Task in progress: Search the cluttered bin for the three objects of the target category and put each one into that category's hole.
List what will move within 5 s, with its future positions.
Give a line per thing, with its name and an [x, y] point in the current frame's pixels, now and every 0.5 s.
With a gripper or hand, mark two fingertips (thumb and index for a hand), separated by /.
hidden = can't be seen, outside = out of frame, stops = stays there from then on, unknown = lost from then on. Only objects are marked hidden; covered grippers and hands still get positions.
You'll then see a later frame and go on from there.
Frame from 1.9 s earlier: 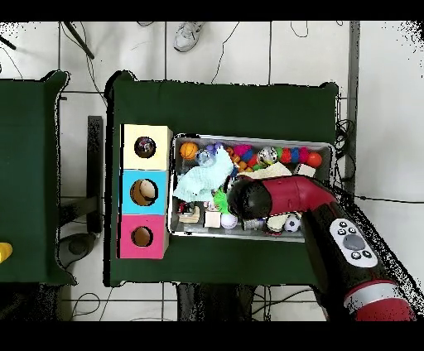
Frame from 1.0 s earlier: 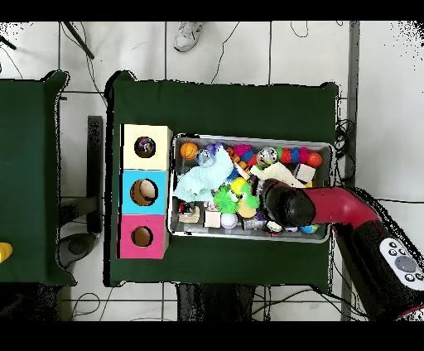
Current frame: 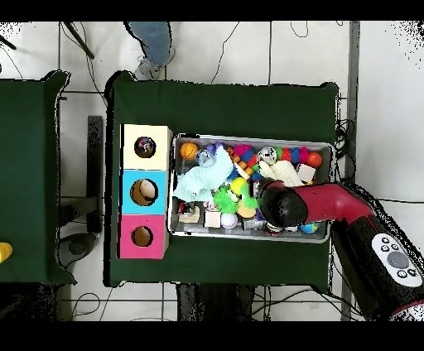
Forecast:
cream cloth: [281, 183] [279, 184] [278, 189] [279, 188] [279, 187] [283, 187] [286, 187] [286, 188] [286, 192] [291, 193] [299, 187]
human hand: outside outside outside outside outside outside [0, 173]/[1, 183] [0, 183]/[2, 193] [0, 185]/[2, 198] [0, 182]/[1, 195] [0, 178]/[3, 193]
gripper: [254, 180]/[266, 180] [259, 173]/[272, 173] [272, 175]/[285, 175] [279, 181]/[292, 180] [265, 195]/[277, 193] [268, 195]/[280, 193] [278, 198]/[279, 198] [279, 197]/[279, 197] [288, 195]/[288, 195] [298, 198]/[298, 198] [314, 186]/[314, 186]

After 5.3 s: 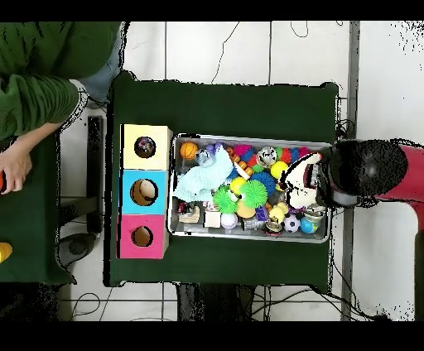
cream cloth: [304, 182] [313, 185] [328, 190] [342, 187] [344, 179] [340, 172] [328, 169] [315, 166] [301, 164] [291, 160] [287, 159]
human hand: [0, 176]/[5, 193] [0, 179]/[6, 194] [0, 176]/[3, 191] [0, 175]/[1, 189] outside outside outside [0, 248]/[1, 261] outside outside outside
gripper: [319, 181]/[319, 181] [332, 186]/[332, 186] [350, 192]/[350, 192] [370, 184]/[370, 184] [375, 179]/[375, 179] [374, 169]/[374, 169] [359, 166]/[359, 166] [338, 162]/[338, 162] [318, 167]/[318, 167] [309, 155]/[309, 155] [309, 157]/[309, 157]

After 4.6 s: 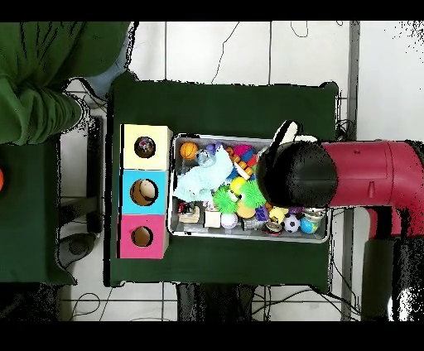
cream cloth: [291, 159] [286, 159] [280, 160] stops
gripper: [308, 154]/[308, 154] [307, 158]/[311, 157] [303, 158]/[320, 153] [293, 163]/[310, 157] [273, 170]/[289, 165] [263, 180]/[279, 179] [257, 186]/[272, 190] [230, 191]/[243, 198] [209, 174]/[221, 185] [215, 144]/[225, 156] [236, 129]/[244, 141]

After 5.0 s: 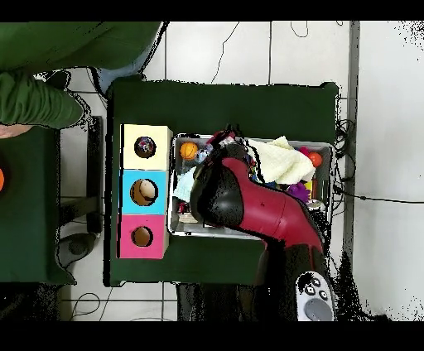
human hand: outside [0, 119]/[0, 133] [0, 109]/[0, 129] [0, 108]/[0, 128] stops
gripper: [236, 129]/[245, 141] [227, 137]/[235, 149] [209, 151]/[218, 161] [221, 159]/[227, 170] [245, 173]/[249, 185] [256, 174]/[259, 186] [248, 180]/[251, 192] [221, 206]/[224, 219] [230, 189]/[232, 203] [255, 170]/[255, 183] [238, 180]/[237, 192]

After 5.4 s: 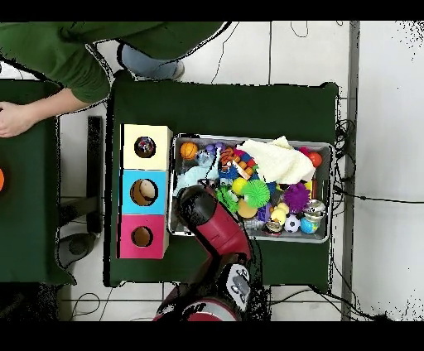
light blue cloth: [198, 179] [199, 181] [199, 181] [199, 181] [203, 180] [221, 182] [248, 188] [259, 185] [255, 184] [251, 182] [248, 182]
human hand: [0, 105]/[0, 124] [5, 83]/[2, 109] outside outside outside outside outside outside outside outside outside
gripper: [213, 186]/[213, 198] [193, 183]/[193, 196] [202, 179]/[203, 191] [200, 180]/[201, 188] [204, 184]/[204, 184] [230, 190]/[230, 190] [263, 197]/[263, 197] [272, 189]/[272, 189] [263, 181]/[275, 187] [237, 177]/[250, 179] [215, 182]/[228, 183]

